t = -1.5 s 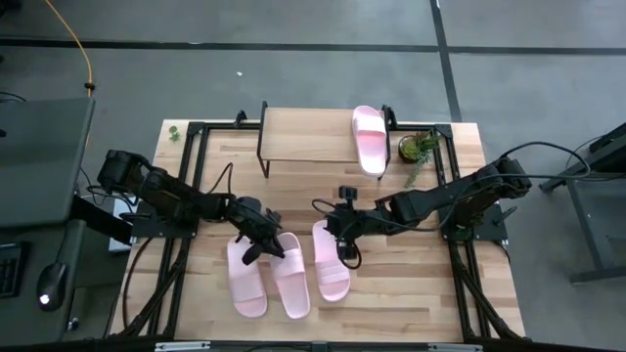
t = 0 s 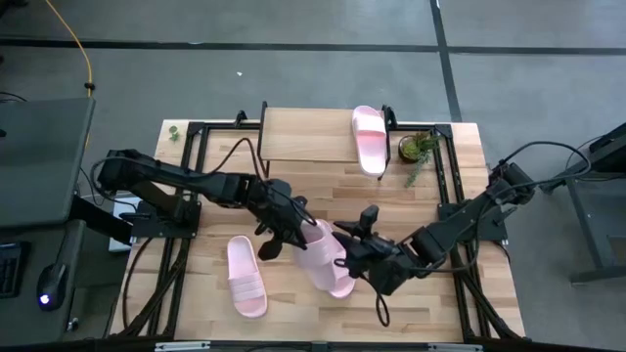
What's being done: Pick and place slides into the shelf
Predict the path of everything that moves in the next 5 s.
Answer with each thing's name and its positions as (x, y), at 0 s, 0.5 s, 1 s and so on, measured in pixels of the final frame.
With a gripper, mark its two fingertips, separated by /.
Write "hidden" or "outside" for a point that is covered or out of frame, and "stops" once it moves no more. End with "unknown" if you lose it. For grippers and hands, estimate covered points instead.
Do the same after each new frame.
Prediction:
pink slide: (319, 256) (321, 237) (323, 219) (325, 216) (327, 229) (330, 231) (332, 235) (334, 234) (337, 229) (341, 216) (345, 204)
robot's left gripper: (306, 247)/(306, 247) (309, 234)/(309, 234) (311, 208)/(311, 208) (313, 209)/(313, 209) (313, 221)/(313, 221) (321, 225)/(321, 225) (322, 225)/(322, 225) (323, 224)/(323, 224) (327, 214)/(325, 220) (322, 196)/(319, 209) (306, 207)/(303, 215)
robot's right gripper: (333, 232)/(334, 224) (336, 237)/(338, 230) (338, 245)/(341, 239) (335, 240)/(340, 229) (331, 237)/(337, 225) (331, 233)/(338, 221) (331, 232)/(337, 222) (334, 227)/(335, 226) (335, 226)/(335, 226) (337, 218)/(337, 218) (344, 189)/(344, 189)

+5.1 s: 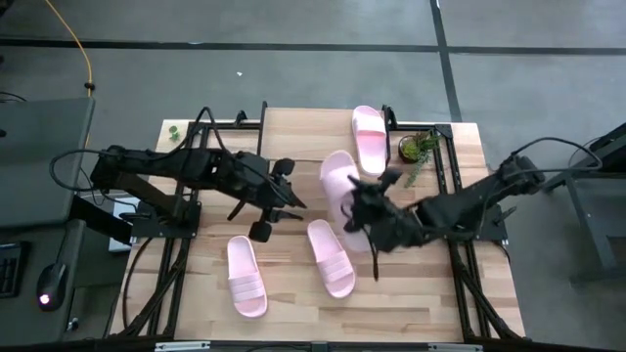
pink slide: (345, 201) (341, 171) (339, 142) (338, 131) (340, 130) (335, 132) (338, 134) (342, 134) stops
robot's left gripper: (306, 206)/(303, 215) (297, 196)/(295, 204) (290, 180)/(289, 188) (291, 186)/(289, 194) (292, 195)/(290, 202) stops
robot's right gripper: (347, 178)/(347, 178) (340, 141)/(340, 141) (340, 115)/(340, 115) (343, 107)/(343, 107) (342, 109)/(342, 109) (340, 110)/(340, 110) (343, 112)/(343, 112) (348, 113)/(348, 113) stops

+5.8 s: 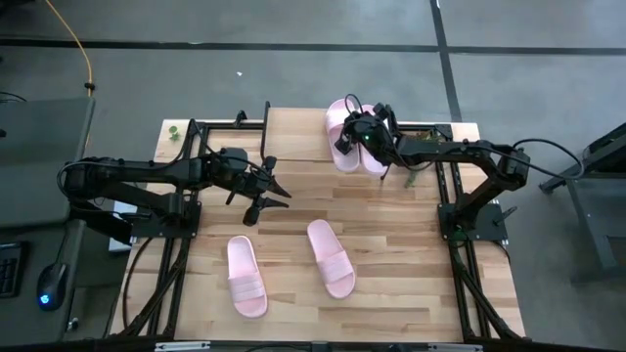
robot's right gripper: (345, 118)/(351, 113) (346, 119)/(352, 114) (345, 123)/(351, 117) (345, 127)/(351, 122) (342, 129)/(348, 124) (347, 129)/(352, 124) (349, 127)/(360, 118) (346, 132)/(356, 123) (344, 133)/(353, 122) (342, 128)/(352, 119) (335, 136)/(344, 125)

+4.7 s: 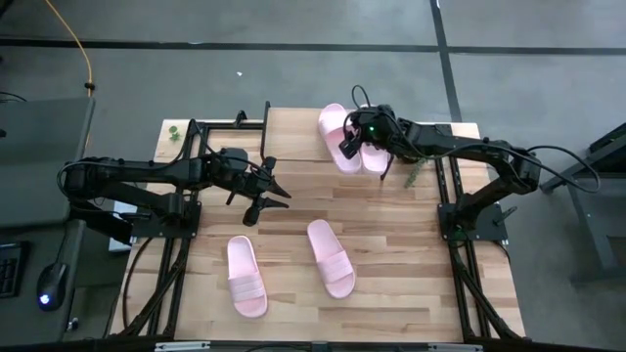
robot's left gripper: (290, 198)/(288, 205) (290, 198)/(288, 205) (291, 198)/(289, 205) (290, 198)/(288, 205) (290, 199)/(288, 206) (290, 199)/(288, 205) (290, 199)/(288, 205) (290, 199)/(288, 205) (290, 198)/(288, 205) (273, 194)/(271, 201) (259, 189)/(257, 196)
robot's right gripper: (342, 131)/(352, 121) (330, 132)/(339, 121) (324, 128)/(332, 118) (313, 125)/(321, 113) (316, 131)/(322, 118) (322, 128)/(329, 116) (326, 123)/(335, 111) (327, 122)/(335, 111) (311, 126)/(318, 114) (303, 149)/(308, 134) (305, 192)/(309, 176)

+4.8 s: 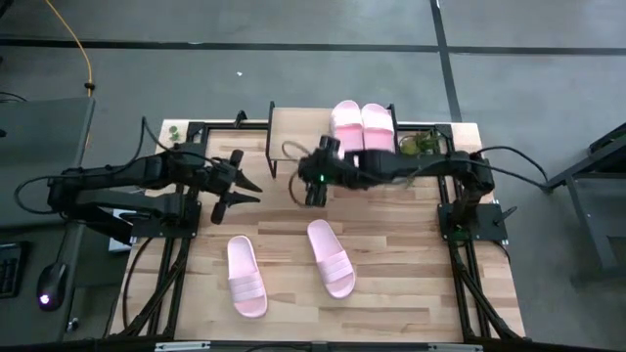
robot's right gripper: (302, 176)/(306, 161) (311, 217)/(315, 201) (317, 254)/(320, 238) (329, 280)/(332, 265) (338, 286)/(341, 272) (341, 284)/(343, 271) (338, 278)/(341, 265) (336, 276)/(340, 264) (338, 275)/(341, 264) (337, 270)/(339, 266) (338, 268)/(338, 268)

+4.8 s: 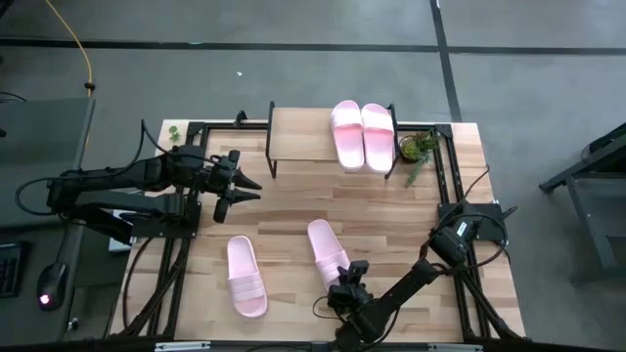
pink slide: (331, 259) (331, 258) (331, 255) (330, 247) (328, 242) (322, 234) (316, 225) (311, 214) (311, 195) (313, 165) (317, 151)
robot's left gripper: (261, 189)/(260, 196) (261, 189)/(260, 196) (261, 189)/(260, 196) (261, 189)/(260, 196) (261, 189)/(260, 196) (261, 189)/(260, 196) (261, 189)/(260, 196) (261, 189)/(260, 196) (262, 188)/(261, 195) (262, 187)/(261, 195) (249, 170)/(249, 177)
robot's right gripper: (338, 268)/(338, 268) (338, 267)/(338, 267) (341, 259)/(341, 258) (338, 249)/(338, 249) (337, 244)/(337, 244) (337, 237)/(337, 237) (325, 230)/(325, 230) (322, 217)/(322, 217) (319, 204)/(319, 204) (321, 173)/(321, 173) (323, 158)/(323, 158)

